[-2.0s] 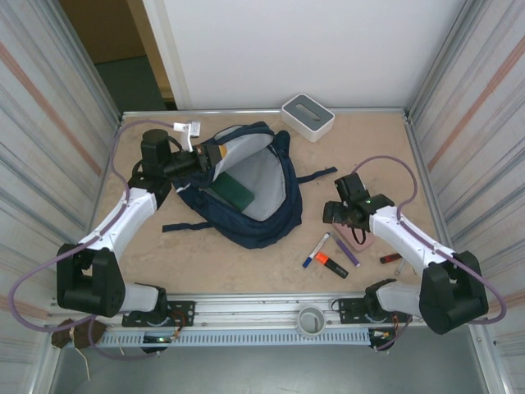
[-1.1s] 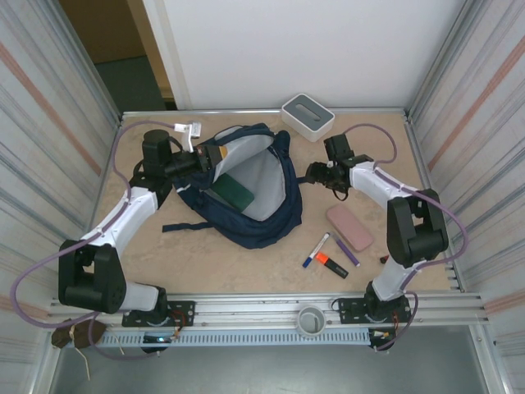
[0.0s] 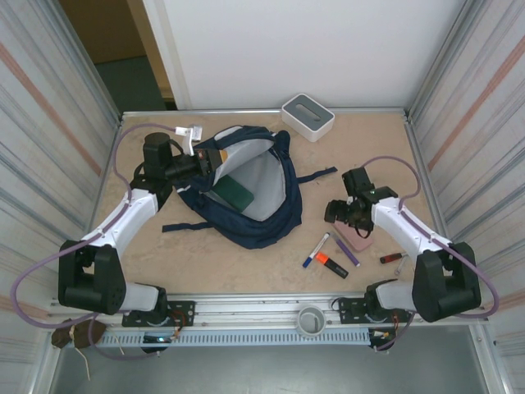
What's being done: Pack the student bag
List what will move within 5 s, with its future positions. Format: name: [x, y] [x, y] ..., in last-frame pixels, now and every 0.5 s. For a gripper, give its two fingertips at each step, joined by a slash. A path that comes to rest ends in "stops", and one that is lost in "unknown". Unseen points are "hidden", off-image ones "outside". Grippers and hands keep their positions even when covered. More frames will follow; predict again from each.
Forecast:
pink pencil case: [350, 227] [350, 227] [350, 227] [350, 227] [360, 223] [352, 203] [334, 188] [332, 186] [311, 183] [276, 179] [261, 178]
right gripper: [329, 206]/[326, 218] [333, 203]/[326, 215] [325, 192]/[320, 204] [319, 196]/[318, 210] [338, 199]/[348, 208] [337, 182]/[356, 183] [319, 174]/[341, 174] [319, 186]/[341, 185] [302, 191]/[322, 185] [270, 189]/[288, 178] [257, 192]/[270, 184]

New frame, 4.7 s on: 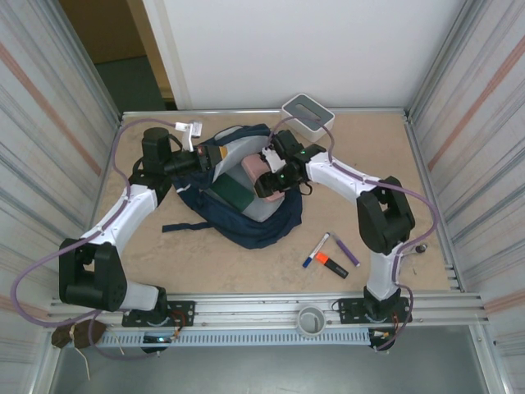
navy blue backpack: [243, 186] [243, 186] [243, 186] [243, 186] [243, 183] [244, 182] [244, 180] [244, 177] [254, 175] [260, 174] [262, 176]
pink pencil case: [262, 177] [261, 178] [259, 180] [256, 178] [253, 170] [254, 170] hidden hidden hidden hidden hidden
left gripper: [227, 149]/[227, 154] [227, 150]/[227, 154] [227, 150]/[227, 154] [227, 150]/[227, 154] [234, 156]/[234, 160] [239, 168]/[245, 175] [220, 173]/[233, 184] [201, 174]/[204, 181] [212, 182]/[214, 189] [219, 189]/[219, 196] [218, 194]/[218, 201]
right gripper: [258, 189]/[274, 176] [257, 194]/[268, 189] [256, 199]/[262, 203] [253, 199]/[255, 209] [256, 188]/[258, 198] [274, 188]/[276, 196] [269, 184]/[270, 192] [261, 191]/[263, 200] [276, 186]/[277, 194] [287, 184]/[288, 192] [292, 188]/[293, 196]

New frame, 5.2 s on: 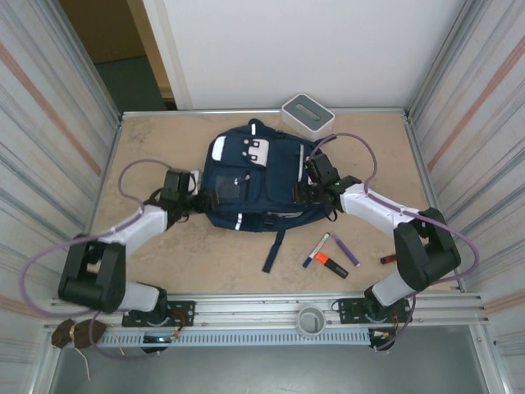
navy blue backpack: [263, 177] [266, 181] [267, 181] [269, 180] [269, 180] [269, 180] [268, 180] [266, 181] [262, 182] [259, 184] [256, 185]
left gripper: [217, 196]/[217, 203] [239, 202]/[241, 207] [239, 207]/[241, 211] [239, 209]/[241, 213] [241, 206]/[242, 209] [241, 206]/[243, 209] [242, 205]/[243, 209] [245, 206]/[247, 211] [251, 206]/[254, 215] [257, 207]/[260, 218] [257, 206]/[260, 215]
right gripper: [294, 190]/[295, 197] [292, 188]/[293, 195] [285, 198]/[286, 205] [275, 208]/[276, 215] [261, 208]/[263, 214] [258, 202]/[260, 207] [271, 204]/[272, 210] [278, 206]/[279, 212] [281, 208]/[282, 214] stops

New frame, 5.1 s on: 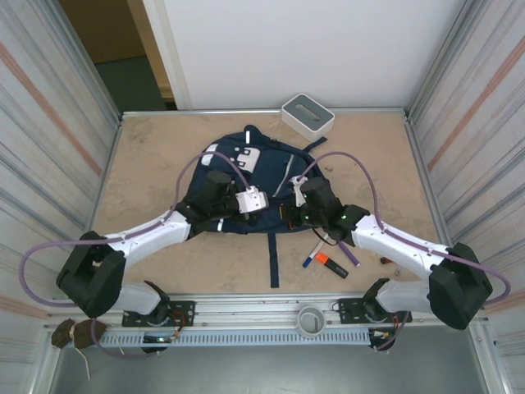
navy blue backpack: [255, 185] [246, 187] [239, 188] [233, 190] [229, 192] [227, 194] [223, 197] [220, 200] [221, 203] stops
left gripper: [257, 209]/[258, 214] [248, 198]/[254, 219] [247, 204]/[252, 218] [240, 206]/[243, 218] [236, 205]/[241, 218] [242, 208]/[245, 216] [244, 199]/[252, 218] [241, 198]/[250, 218] [230, 199]/[238, 212] [232, 189]/[245, 212] [238, 197]/[246, 213]
right gripper: [281, 209]/[281, 216] [279, 209]/[280, 215] [273, 209]/[274, 216] [274, 204]/[275, 211] [274, 201]/[275, 208] [270, 202]/[271, 209] [268, 201]/[269, 207] [265, 199]/[267, 206] [265, 195]/[267, 202] [265, 191]/[267, 198] [262, 192]/[264, 198]

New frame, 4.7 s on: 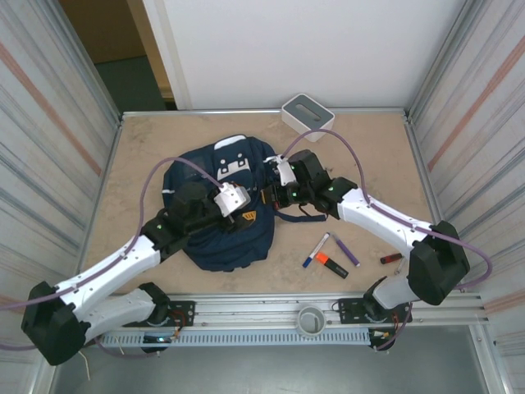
navy blue backpack: [222, 203] [225, 203] [228, 203] [232, 202] [235, 201] [239, 174] [235, 163] [230, 157] stops
left gripper: [242, 190]/[255, 215] [235, 201]/[241, 212] [235, 206]/[239, 213] [237, 208]/[240, 215] [240, 208]/[243, 215] [216, 188]/[216, 195] [220, 179]/[219, 187] [227, 176]/[226, 183] [221, 180]/[221, 185] [218, 181]/[217, 186] [214, 181]/[213, 188]
right gripper: [262, 194]/[264, 200] [262, 191]/[264, 197] [276, 178]/[277, 184] [287, 170]/[287, 176] [290, 174]/[290, 180] [272, 205]/[273, 213] [265, 188]/[266, 195] [261, 165]/[262, 172] [263, 171]/[263, 177] stops

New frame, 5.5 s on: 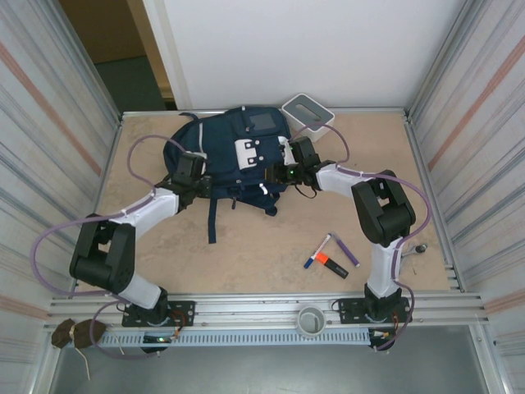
navy blue backpack: [231, 157] [231, 157] [232, 157] [237, 162] [248, 176] [250, 179] [251, 178] [251, 177] [251, 177] [250, 176] [247, 174]
left gripper: [211, 182]/[209, 190] [209, 183]/[209, 192] [211, 170]/[211, 180] [219, 172]/[218, 180] [232, 197]/[230, 205] [233, 206]/[231, 214] [235, 199]/[232, 209] [231, 198]/[228, 206] [225, 200]/[223, 208] [222, 203]/[220, 210] [220, 206]/[218, 213]
right gripper: [266, 172]/[266, 178] [271, 167]/[271, 174] [262, 161]/[262, 168] [264, 166]/[265, 174] [273, 188]/[274, 196] [276, 193]/[276, 200] [276, 192]/[276, 199] [276, 191]/[276, 199] [277, 191]/[278, 198] [280, 186]/[281, 193] [284, 174]/[285, 181]

